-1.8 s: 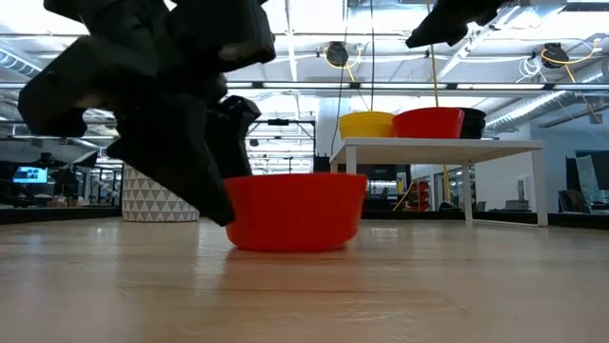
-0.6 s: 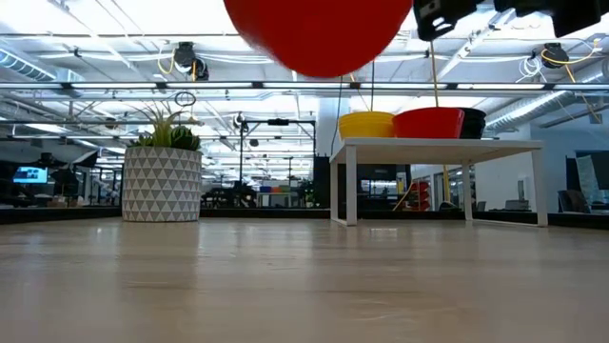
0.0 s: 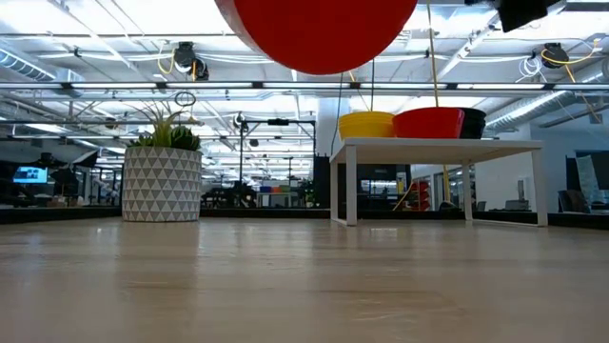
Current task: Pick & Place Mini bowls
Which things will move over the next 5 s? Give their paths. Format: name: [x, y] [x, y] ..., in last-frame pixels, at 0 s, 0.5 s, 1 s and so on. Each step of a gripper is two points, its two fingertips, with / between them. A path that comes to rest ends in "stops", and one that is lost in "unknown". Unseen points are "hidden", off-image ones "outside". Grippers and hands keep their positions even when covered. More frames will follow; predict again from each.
red mini bowl: [315, 0] [331, 1] [359, 13] [388, 54] [421, 59] [429, 103] [427, 108] stops
robot's right gripper: outside outside outside [413, 31]/[413, 31] [411, 57]/[411, 57] [411, 102]/[411, 102] [408, 100]/[411, 100] [404, 62]/[409, 66] [406, 40]/[408, 47] stops

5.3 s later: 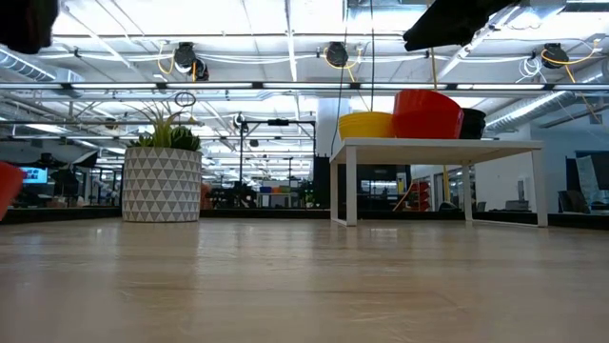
red mini bowl: [0, 191] [181, 101] [309, 51] [338, 50] [351, 40] [376, 40] [388, 38] [411, 55] [428, 45] [428, 58] [424, 79]
robot's right gripper: [407, 38]/[409, 46] outside/[406, 9] outside outside outside/[386, 19] outside outside [471, 28]/[471, 28] [434, 46]/[434, 46] [417, 62]/[417, 62] [402, 88]/[402, 88]

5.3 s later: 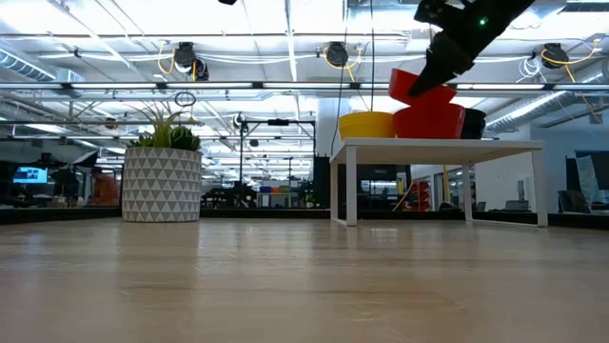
red mini bowl: [422, 91] [428, 98] [430, 116] stops
robot's left gripper: outside outside outside outside outside outside outside outside [171, 6]/outside [176, 20]/outside [171, 43]/[150, 8]
robot's right gripper: [410, 93]/[410, 93] [415, 98]/[416, 98] [415, 101]/[418, 99] [416, 54]/[418, 58] [442, 31]/[440, 40] [450, 61]/[445, 70] [462, 66]/[453, 78] [465, 70]/[456, 82] stops

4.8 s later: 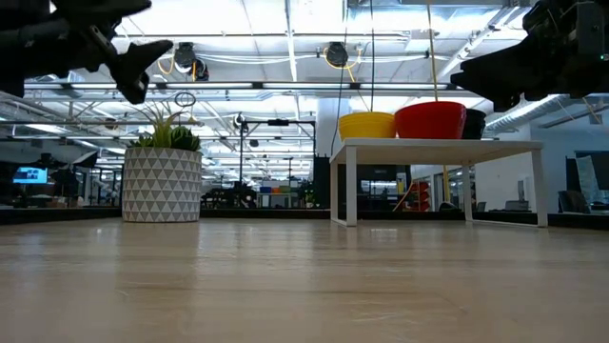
robot's left gripper: [173, 36]/outside [165, 52]/[146, 20] [166, 93]/[156, 67] [166, 110]/[157, 86] [163, 122]/[157, 97] stops
robot's right gripper: [464, 75]/[456, 85] [464, 75]/[456, 85] [464, 75]/[456, 85] [465, 74]/[456, 84] [474, 38]/[465, 53] [490, 8]/[480, 27] outside/[492, 12] stops

